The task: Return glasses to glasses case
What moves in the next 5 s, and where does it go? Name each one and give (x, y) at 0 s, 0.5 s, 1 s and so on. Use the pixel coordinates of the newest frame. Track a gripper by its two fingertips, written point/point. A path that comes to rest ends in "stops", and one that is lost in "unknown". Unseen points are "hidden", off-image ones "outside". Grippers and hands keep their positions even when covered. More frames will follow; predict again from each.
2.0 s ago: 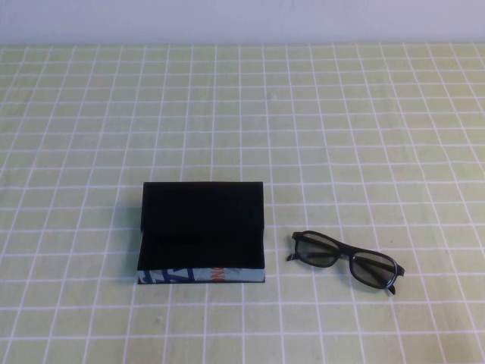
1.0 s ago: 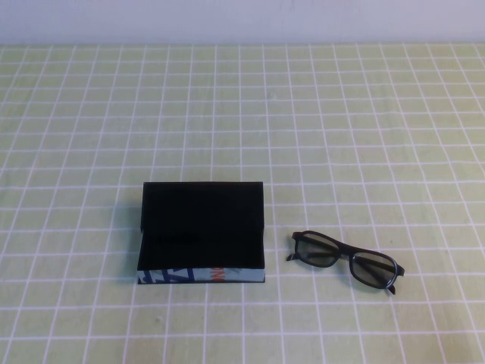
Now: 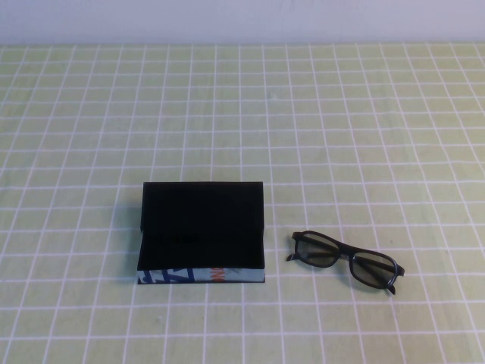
black-framed glasses: (346, 261) (346, 261) (346, 261) (346, 261) (346, 261) (346, 262) (346, 262) (313, 214) (227, 209) (213, 235) (203, 231)
robot's left gripper: outside outside outside (15, 230)/(15, 230) (44, 240)/(45, 240) (47, 252)/(47, 252) (48, 255)/(48, 255) (49, 255)/(49, 255) (47, 245)/(47, 245) stops
robot's right gripper: outside outside outside outside (371, 225)/(377, 214) (349, 266)/(361, 245) (338, 266)/(346, 252) (317, 195)/(318, 194) (220, 221)/(221, 220) (207, 234)/(208, 233) (197, 233)/(197, 232)

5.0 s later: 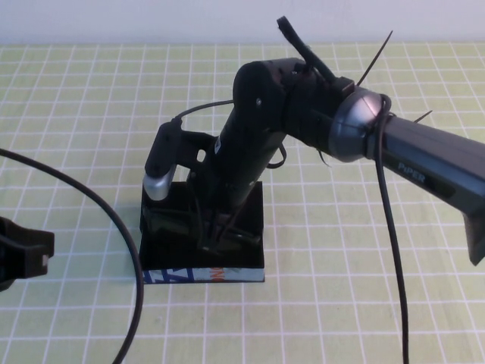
black-framed glasses: (203, 231) (203, 250) stops
robot's left gripper: (47, 245)/(47, 245) (48, 250)/(48, 250) (101, 281)/(101, 281) (183, 283)/(183, 283) (189, 283)/(189, 283) (191, 286)/(191, 286) (191, 279)/(191, 279) stops
robot's right gripper: (197, 233)/(197, 232) (191, 230)/(193, 222) (217, 131)/(217, 130) (245, 138)/(245, 138) (241, 167)/(241, 167) (240, 174)/(240, 174) (242, 176)/(242, 176) (233, 179)/(233, 179) (244, 160)/(244, 160) (251, 183)/(251, 183) (209, 203)/(209, 203)

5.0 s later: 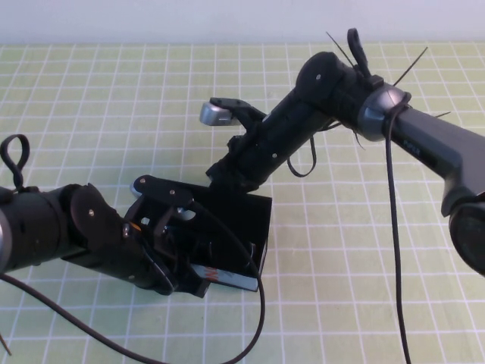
black glasses case with printed side: (205, 234) (203, 244) stops
robot's left gripper: (191, 278)/(191, 278) (182, 278)/(182, 278) (122, 223)/(122, 223) (75, 247)/(75, 247) (26, 314)/(26, 314) (13, 292)/(13, 292) (16, 286)/(16, 286) (16, 288)/(16, 288) (12, 257)/(13, 257) outside outside
robot's right gripper: (209, 203)/(209, 203) (214, 204)/(214, 204) (210, 255)/(210, 255) (225, 204)/(225, 204) (367, 11)/(367, 11) outside outside stops

